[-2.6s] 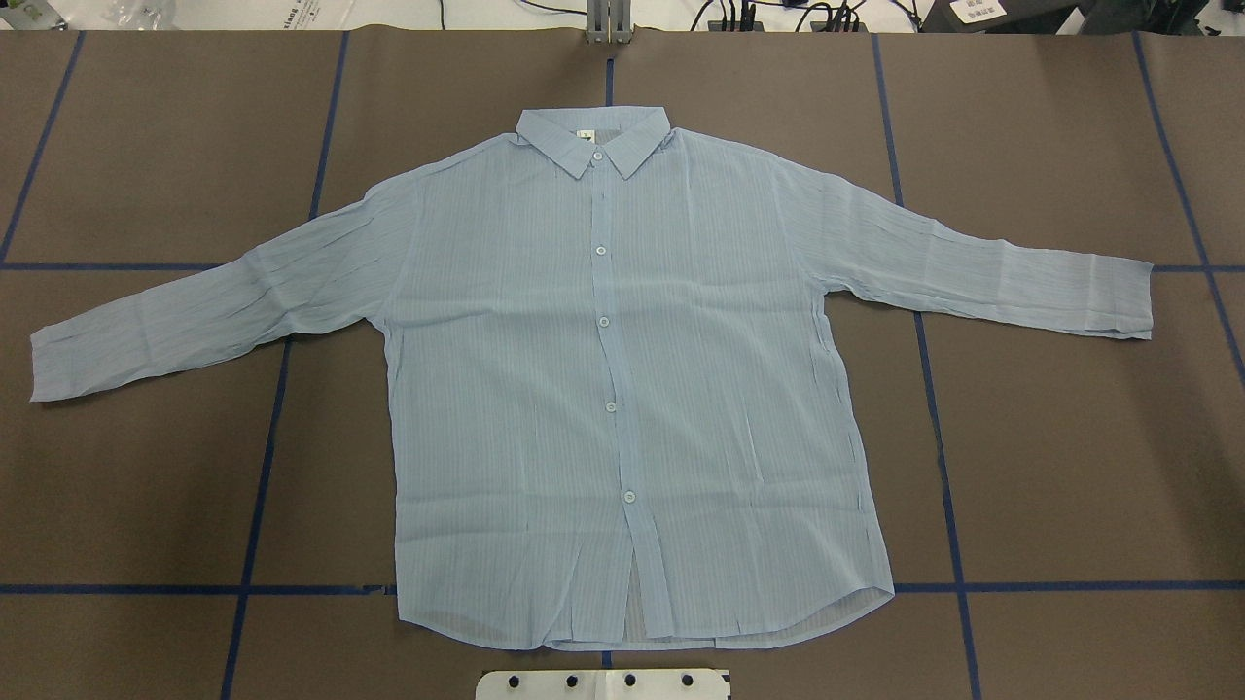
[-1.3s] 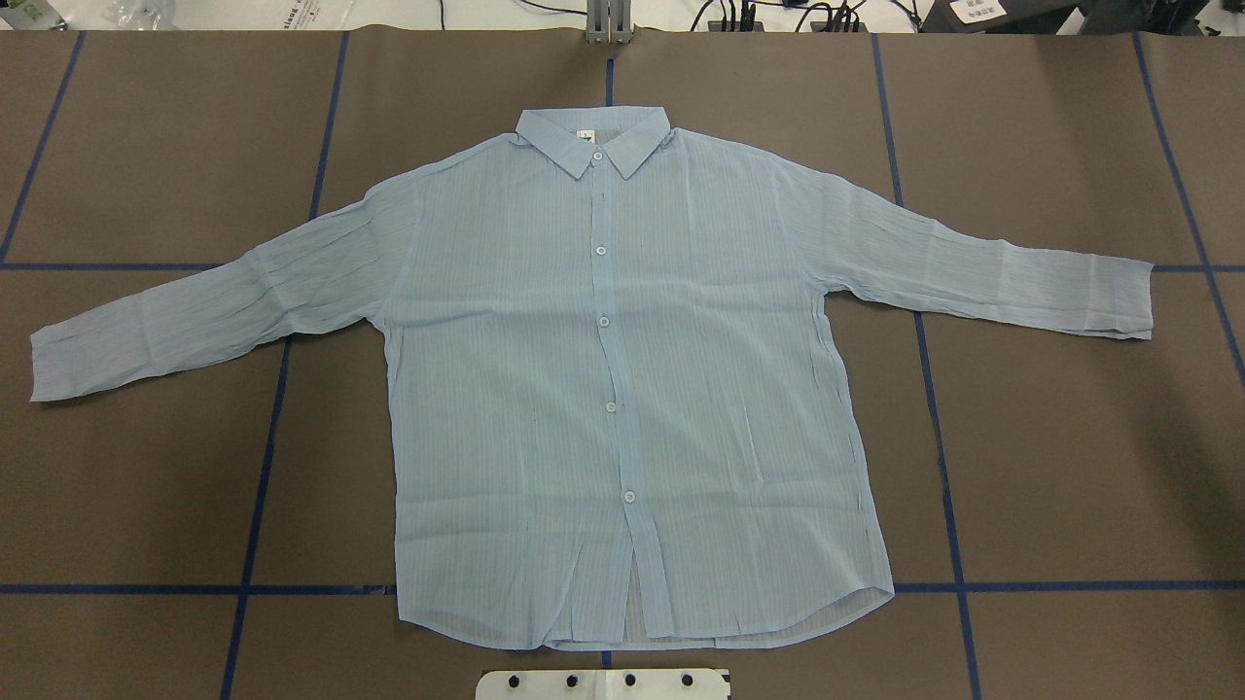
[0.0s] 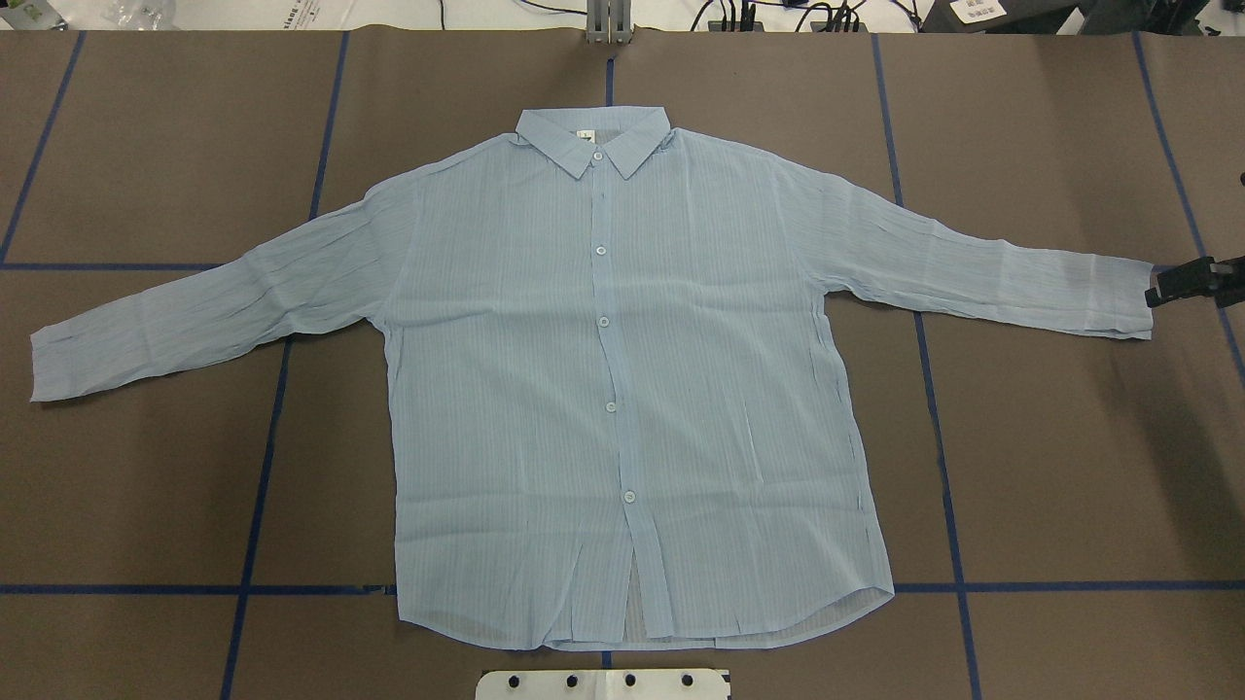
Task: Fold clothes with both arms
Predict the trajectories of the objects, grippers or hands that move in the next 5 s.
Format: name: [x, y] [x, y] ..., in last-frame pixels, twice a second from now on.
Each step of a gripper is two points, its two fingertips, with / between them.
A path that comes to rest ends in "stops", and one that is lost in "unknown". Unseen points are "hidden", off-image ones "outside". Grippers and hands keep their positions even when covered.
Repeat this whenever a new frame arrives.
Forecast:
robot's right gripper: [1150, 299]/[1215, 299] [1115, 294]/[1175, 292] [1113, 302]/[1165, 301] [1119, 308]/[1168, 307] [1124, 313]/[1165, 312] [1128, 316]/[1160, 316] [1131, 316]/[1155, 316] [1136, 313]/[1139, 313] [1120, 277]/[1121, 277] [1041, 191]/[1042, 191] [849, 118]/[850, 118]

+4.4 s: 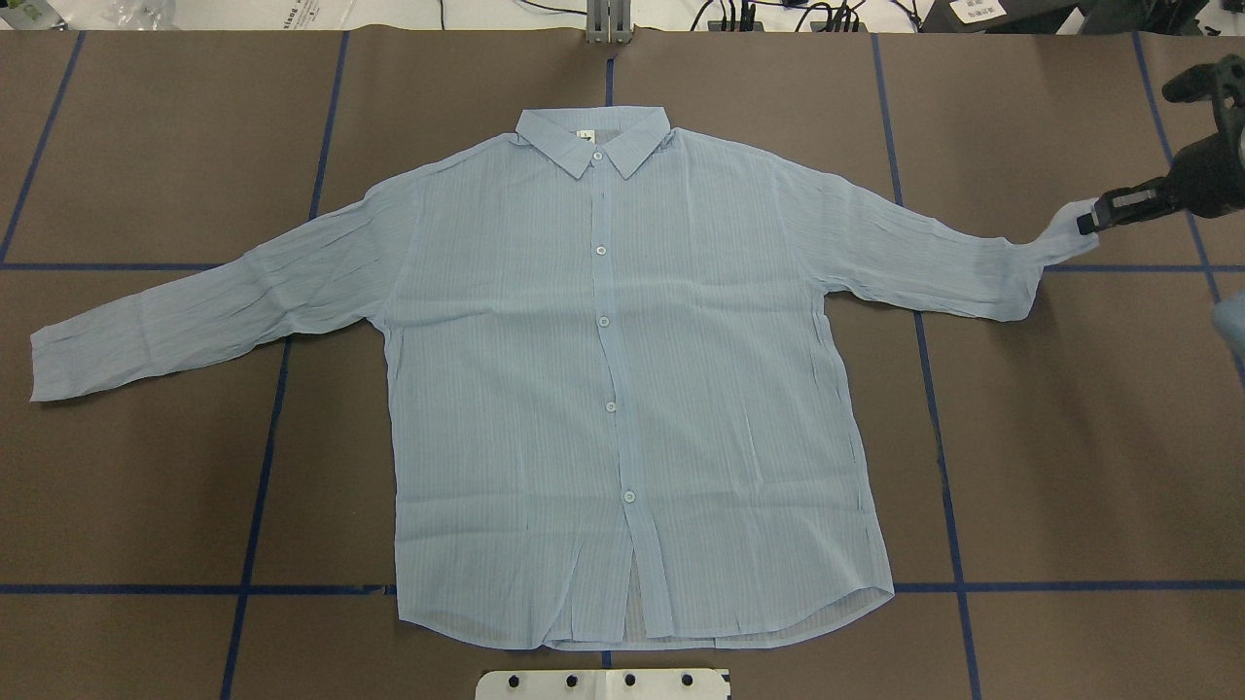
light blue button-up shirt: [609, 373] [594, 376] [581, 383] stops
robot's left gripper: outside outside outside outside outside outside outside outside outside/[21, 285] outside/[59, 335] [15, 374]/[68, 356]
robot's right gripper: [1065, 211]/[1066, 211] [892, 123]/[893, 123] [692, 113]/[693, 113] [573, 147]/[574, 146] [517, 199]/[519, 198] [451, 261]/[479, 248] [424, 264]/[494, 238] [505, 220]/[581, 202] [632, 204]/[708, 193] [669, 205]/[744, 195] [670, 208]/[745, 198]

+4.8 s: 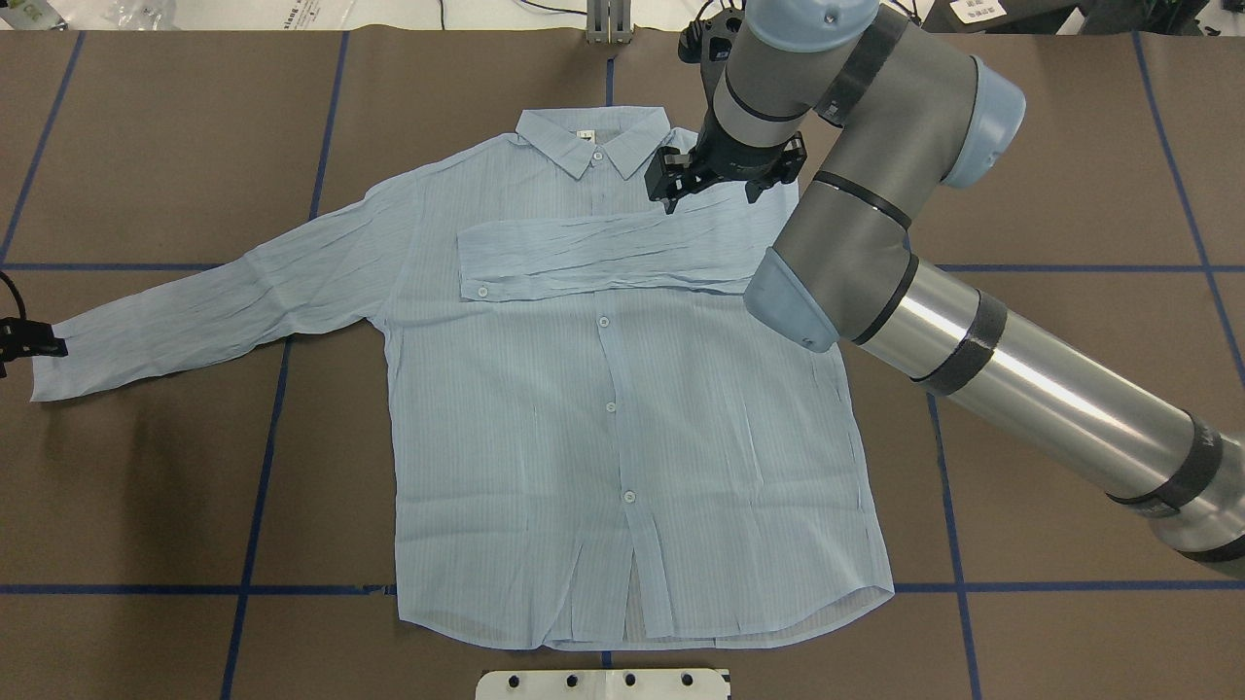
light blue button-up shirt: [578, 385] [578, 385] [578, 385] [578, 385] [578, 385] [578, 385] [578, 385] [581, 385] [590, 385] [606, 389] [619, 392]
robot's left gripper: [3, 367]/[62, 348] [25, 383]/[74, 368] [26, 388]/[70, 374] [22, 394]/[60, 383] [26, 398]/[59, 388] [36, 396]/[55, 390] [46, 389]/[51, 388] [60, 369]/[61, 369] [158, 287]/[159, 287] [303, 174]/[304, 174] [483, 95]/[484, 94]
robot's right gripper: [669, 207]/[745, 197] [673, 210]/[748, 200] [673, 212]/[747, 202] [670, 212]/[745, 202] [671, 213]/[746, 203] [672, 213]/[747, 203] [674, 214]/[749, 204] [693, 219]/[768, 209] [763, 224]/[838, 217] [865, 222]/[941, 218] [918, 222]/[994, 218]

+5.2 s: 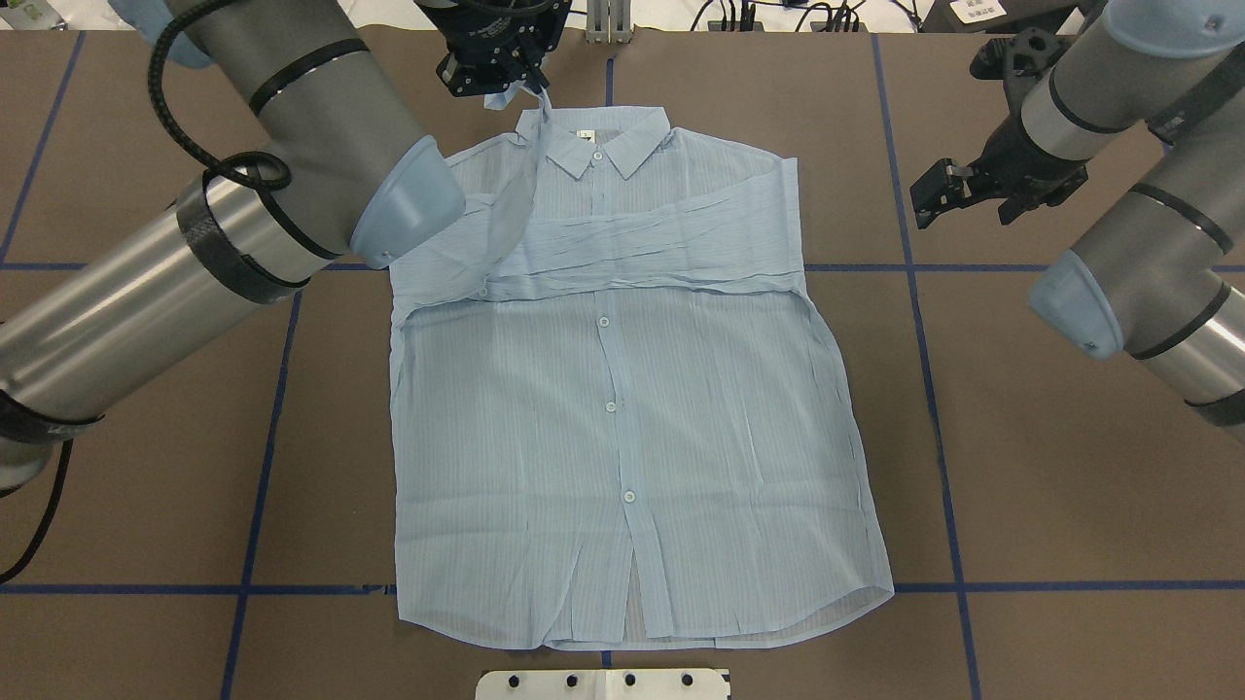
robot's left gripper: [539, 86]/[540, 85] [601, 144]/[602, 143] [630, 185]/[631, 184] [701, 245]/[703, 243] [715, 304]/[775, 274] [656, 320]/[727, 285] [559, 339]/[633, 311] [497, 344]/[577, 321] [485, 343]/[567, 320] stops
robot's right gripper: [921, 222]/[997, 217] [922, 221]/[998, 217] [922, 222]/[998, 218] [923, 222]/[999, 218] [917, 225]/[992, 223] [931, 246]/[1007, 246] [906, 315]/[984, 317] [874, 441]/[948, 442] [859, 519]/[933, 520] [857, 547]/[924, 549] [853, 569]/[911, 570]

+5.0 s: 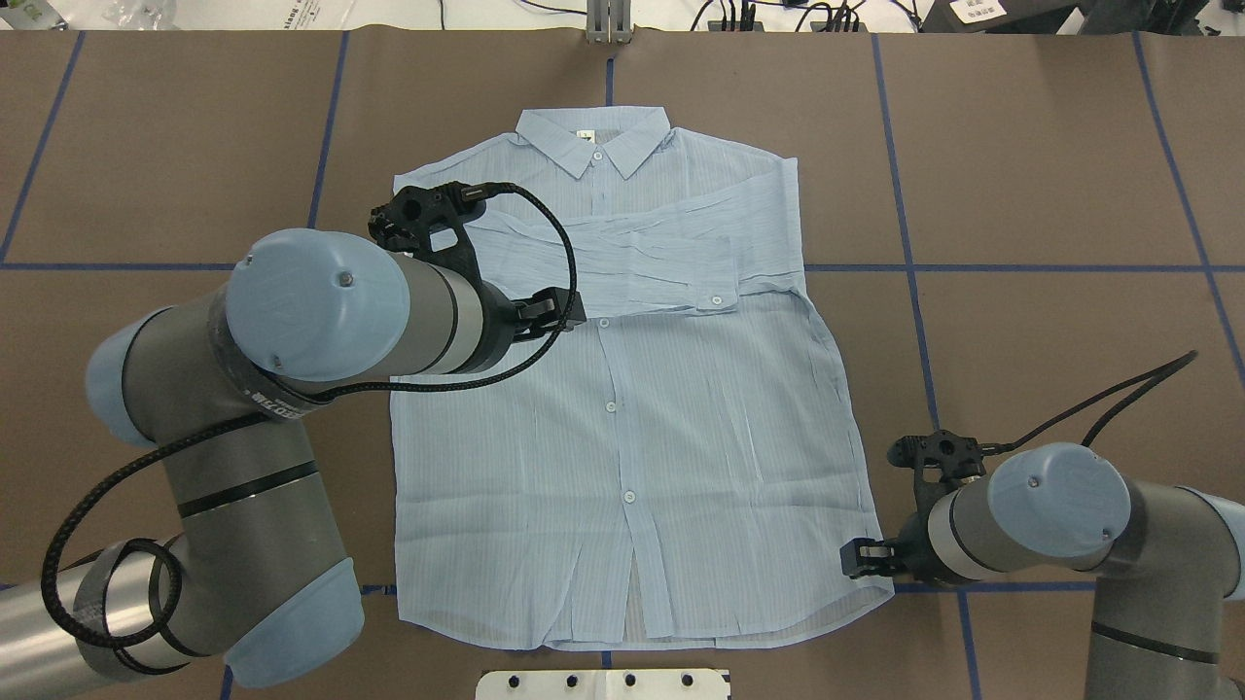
robot's left gripper: [483, 343]/[565, 321] [476, 346]/[557, 323] [474, 347]/[555, 324] [474, 347]/[555, 325] [473, 347]/[554, 325] [466, 351]/[546, 329] [459, 354]/[539, 332] [403, 401]/[482, 377] [385, 523]/[457, 493] [383, 582]/[452, 552] [384, 584]/[445, 558]
robot's right gripper: [854, 567]/[912, 568] [851, 580]/[904, 580] [857, 582]/[900, 582] [860, 583]/[899, 583] [861, 582]/[896, 583] [872, 579]/[881, 579] [874, 574]/[877, 574] [866, 546]/[867, 546] [861, 528]/[861, 528] stops

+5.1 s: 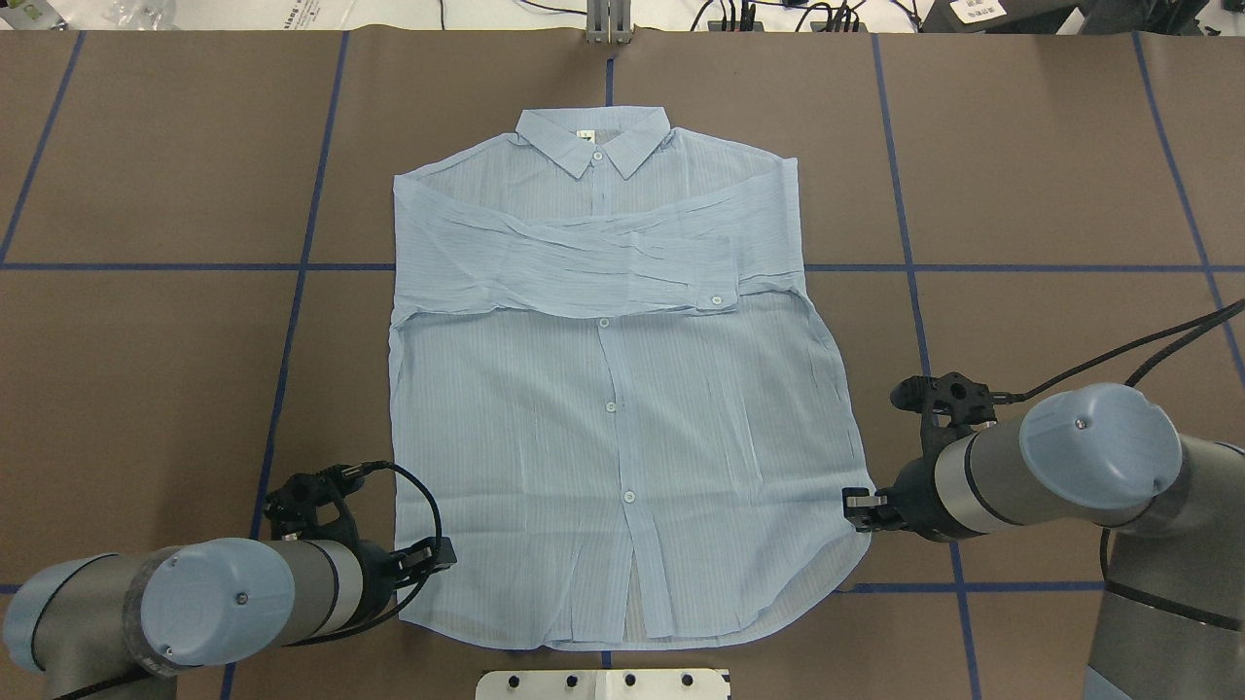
light blue button-up shirt: [619, 391] [619, 391] [619, 391] [619, 391] [619, 391] [619, 390] [618, 388] [616, 383] [614, 365] [612, 331] [611, 315]
robot's left gripper: [383, 585]/[444, 559] [384, 588]/[439, 565] [390, 589]/[435, 571] [393, 596]/[436, 579] [395, 601]/[436, 585] [405, 599]/[429, 589] [413, 596]/[413, 596] [407, 581]/[407, 581] [399, 519]/[399, 519] [393, 447]/[393, 447] [381, 359]/[381, 359]
robot's right gripper: [859, 522]/[860, 522] [860, 522]/[861, 522] [861, 519]/[862, 519] [864, 517]/[864, 517] [866, 516]/[867, 516] [870, 513]/[871, 513] [872, 508]/[873, 508] [881, 489]/[881, 490] [877, 463]/[878, 463] [869, 411]/[870, 411] [857, 306]/[858, 306]

